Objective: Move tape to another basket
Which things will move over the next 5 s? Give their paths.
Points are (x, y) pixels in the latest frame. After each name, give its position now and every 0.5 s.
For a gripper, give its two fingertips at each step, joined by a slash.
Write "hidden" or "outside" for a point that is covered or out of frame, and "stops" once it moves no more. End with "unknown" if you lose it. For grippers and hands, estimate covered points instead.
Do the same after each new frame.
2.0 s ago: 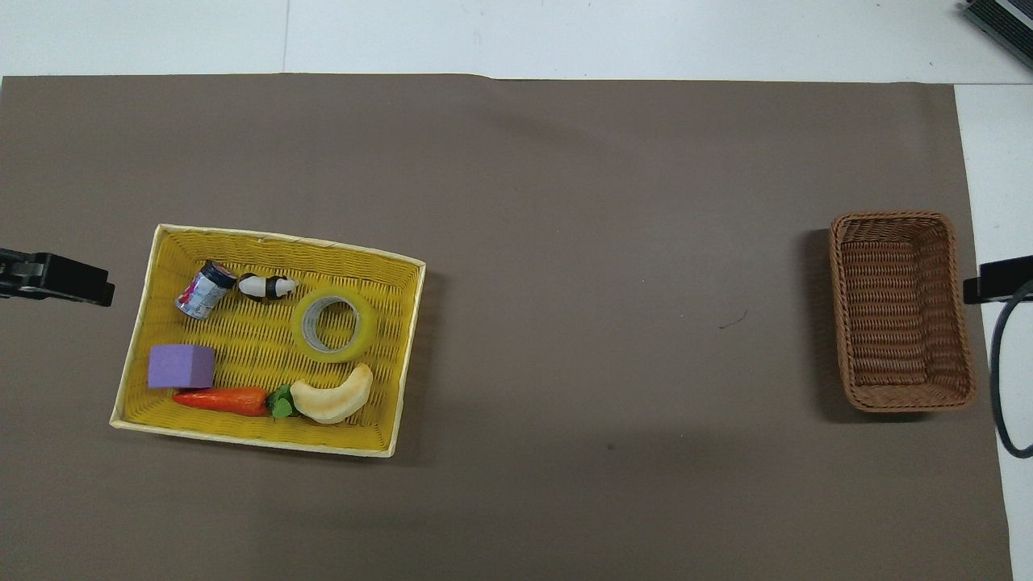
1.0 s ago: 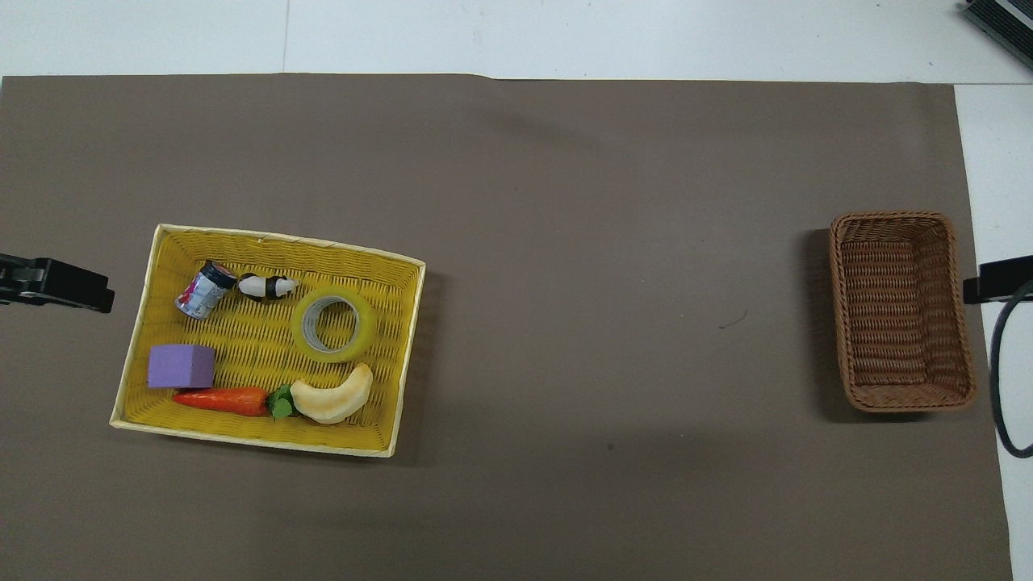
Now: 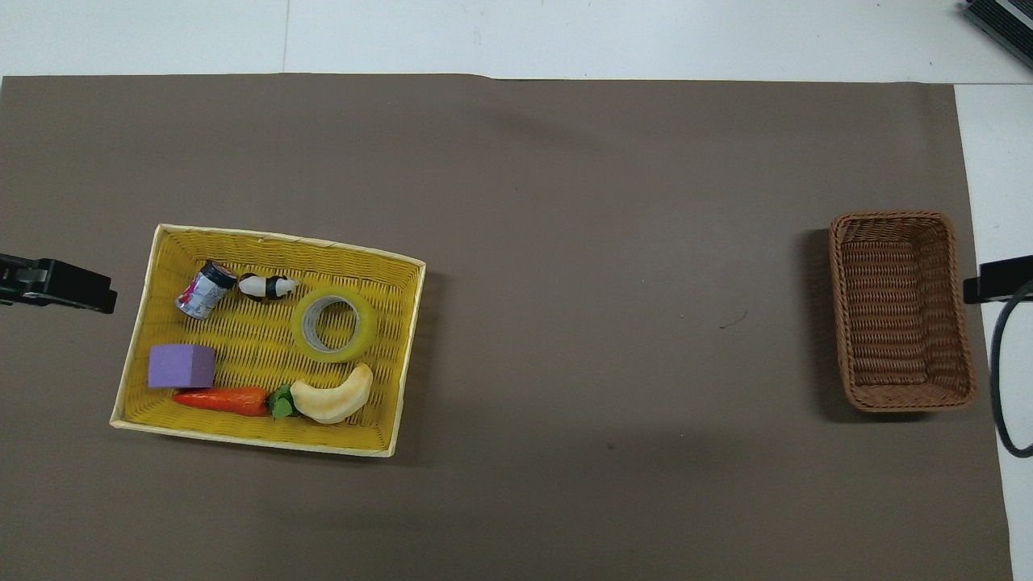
yellow tape roll: (334, 323) (334, 323) (334, 323) (334, 323) (334, 323) (334, 323) (334, 323) (332, 326) (330, 328) (335, 311) (346, 278)
robot's left gripper: (105, 301)/(10, 293) (115, 302)/(20, 293) (210, 309)/(114, 304) (236, 305)/(148, 302) (264, 299)/(190, 301) (303, 306)/(241, 310) (317, 320)/(267, 325) (317, 331)/(278, 335) (307, 325)/(295, 327) (292, 289)/(278, 292) (318, 281)/(304, 285)
robot's right gripper: outside/(975, 292) outside/(975, 292) outside/(975, 292) outside/(975, 292) outside/(975, 292) outside/(975, 292) outside/(975, 292) outside/(975, 292) outside/(973, 297) outside/(965, 296) outside/(941, 275)

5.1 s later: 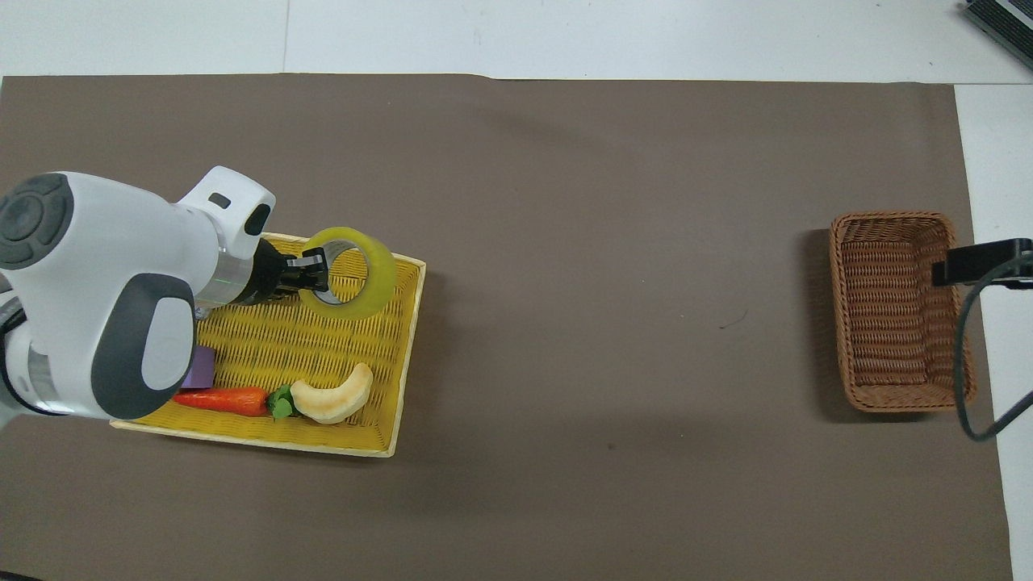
yellow tape roll: (347, 273) (475, 289) (508, 300) (568, 326) (576, 334) (583, 341) (600, 323) (646, 310) (731, 288) (823, 282) (882, 293)
robot's left gripper: (331, 282)/(318, 287) (444, 298)/(430, 304) (527, 324)/(512, 331) (539, 334)/(524, 340) (549, 343)/(534, 349) (566, 337)/(550, 343) (580, 335)/(565, 342) (603, 318)/(553, 342) (537, 278)/(474, 321) (427, 251)/(364, 282) (317, 272)/(247, 278)
robot's right gripper: (1026, 283)/(931, 279) (902, 275)/(826, 272) (747, 275)/(690, 266) (700, 308)/(654, 297) (656, 335)/(609, 335) (657, 333)/(612, 335) (637, 334)/(615, 335) (654, 316)/(654, 316) (765, 289)/(765, 289) (871, 293)/(871, 293) (912, 312)/(912, 312)

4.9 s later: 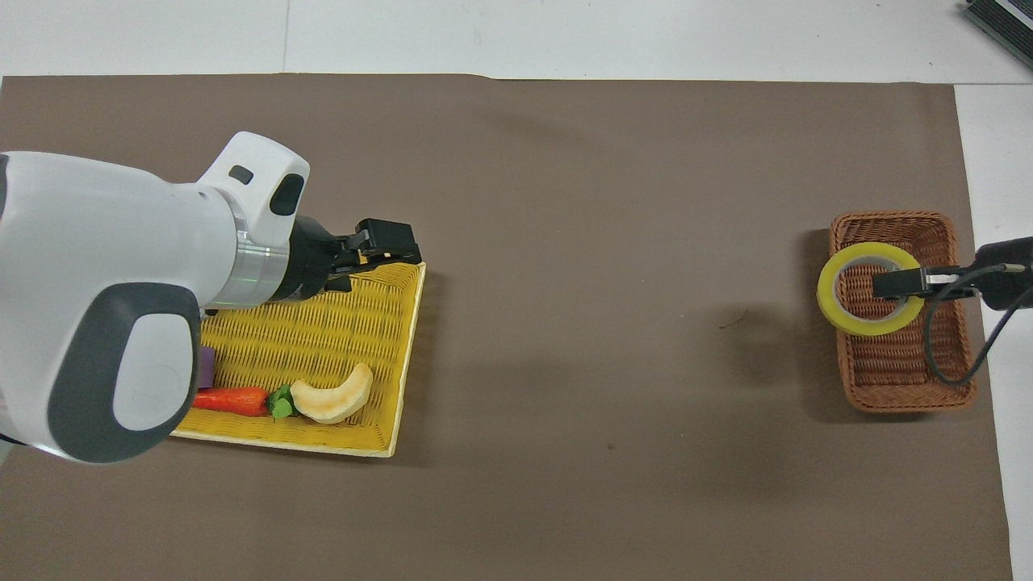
yellow tape roll: (872, 289) (909, 303) (899, 302) stops
robot's left gripper: (343, 269)/(274, 278) (239, 276)/(164, 273) (158, 284)/(74, 273) (146, 285)/(56, 282) (140, 294)/(50, 287) (127, 294)/(34, 285) stops
robot's right gripper: (910, 313)/(910, 313) (912, 304)/(912, 304) (903, 304)/(900, 304) (936, 290)/(904, 288) (950, 205)/(901, 208) (944, 181)/(880, 181) (977, 200)/(899, 194) outside/(976, 214) outside/(1007, 243) outside/(972, 266) outside/(969, 285)

